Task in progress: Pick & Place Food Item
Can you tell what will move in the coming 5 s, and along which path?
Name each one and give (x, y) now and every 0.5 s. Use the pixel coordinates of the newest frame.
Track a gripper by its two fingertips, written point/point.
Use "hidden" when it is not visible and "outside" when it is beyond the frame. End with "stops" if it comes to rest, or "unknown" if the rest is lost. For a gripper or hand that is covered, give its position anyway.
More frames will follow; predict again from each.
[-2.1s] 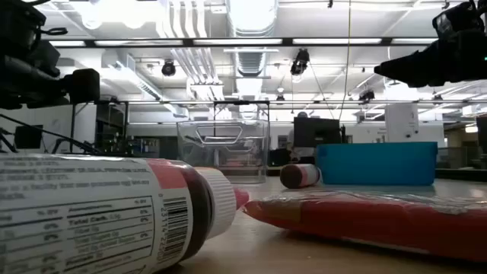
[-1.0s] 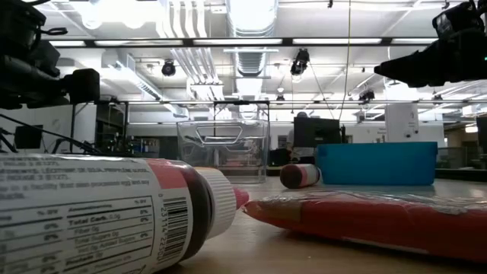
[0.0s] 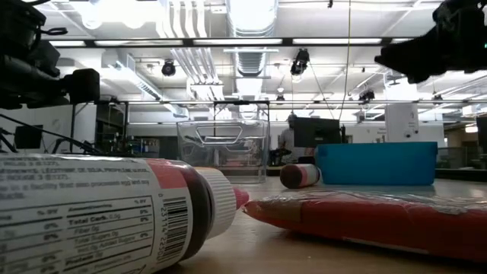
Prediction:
robot's right gripper: (380, 52)/(375, 60) (356, 23)/(352, 32) (325, 53)/(320, 56) (320, 94)/(308, 91) (309, 120)/(293, 115) (312, 151)/(294, 143) (309, 168)/(291, 158) (307, 185)/(289, 175) (304, 185)/(289, 176) (301, 185)/(290, 178) (299, 183)/(290, 177)

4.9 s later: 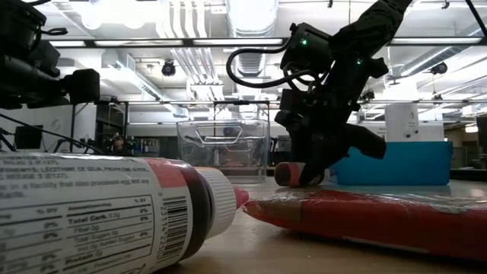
small brown bottle with red label: (301, 174) (294, 137) (338, 88) (369, 106) (388, 127) hidden hidden hidden hidden hidden hidden
robot's right gripper: (299, 184)/(290, 178) (291, 141)/(283, 136) (326, 91)/(325, 92) (365, 113)/(364, 112) (374, 141)/(371, 139) (371, 159)/(368, 155) (370, 160)/(366, 156) (348, 129)/(347, 125) (338, 62)/(344, 72) (398, 33)/(403, 49) outside

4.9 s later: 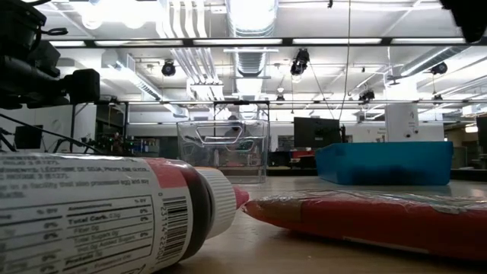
robot's right gripper: (476, 26)/(485, 40) outside outside outside outside outside outside outside outside outside (398, 81)/(399, 81)

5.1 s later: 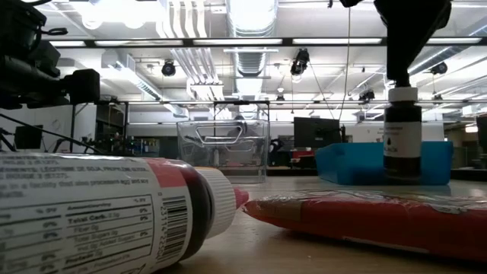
black food coloring bottle: (403, 132) (412, 132) (421, 132) (403, 121) (391, 88) (367, 74) (353, 98) (344, 133) (344, 149) (344, 153) (344, 153)
robot's right gripper: (396, 80)/(396, 80) (397, 81)/(398, 81) (398, 81)/(398, 81) (387, 75)/(387, 75) (379, 45)/(379, 45) (367, 42)/(367, 42) (344, 75)/(344, 75) (342, 111)/(342, 111) (339, 126)/(339, 126) (335, 127)/(342, 126) (328, 107)/(335, 106)

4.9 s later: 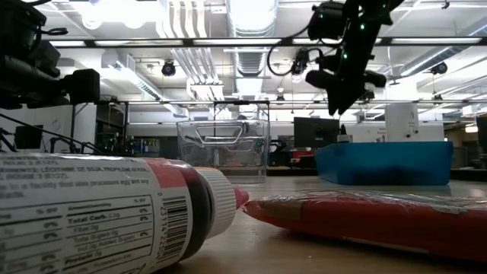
robot's right gripper: (331, 114)/(338, 113) (304, 61)/(308, 62) (299, 46)/(299, 48) (292, 19)/(283, 26) (296, 31)/(282, 36) (263, 87)/(244, 93) (270, 71)/(245, 82) (279, 76)/(251, 83) (268, 102)/(245, 103) (252, 113)/(235, 114) (246, 96)/(232, 100)

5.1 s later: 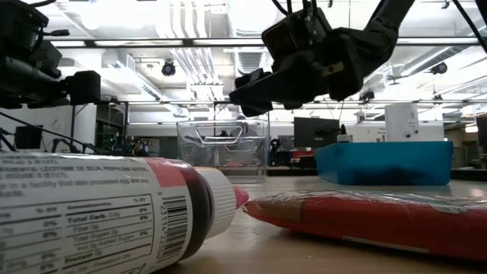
pink-tipped food coloring bottle: (103, 212) (103, 212) (103, 212) (103, 212) (102, 212) (102, 212) (101, 212) (95, 207) (90, 203) (88, 202) (87, 210)
robot's right gripper: (246, 91)/(232, 96) (266, 107)/(245, 109) (260, 120)/(233, 124) (255, 119)/(226, 122) (256, 163)/(223, 159) (240, 179)/(209, 174) (240, 196)/(213, 191) (235, 196)/(223, 194) (228, 194)/(228, 194) (228, 195)/(227, 195) (228, 191)/(224, 191)

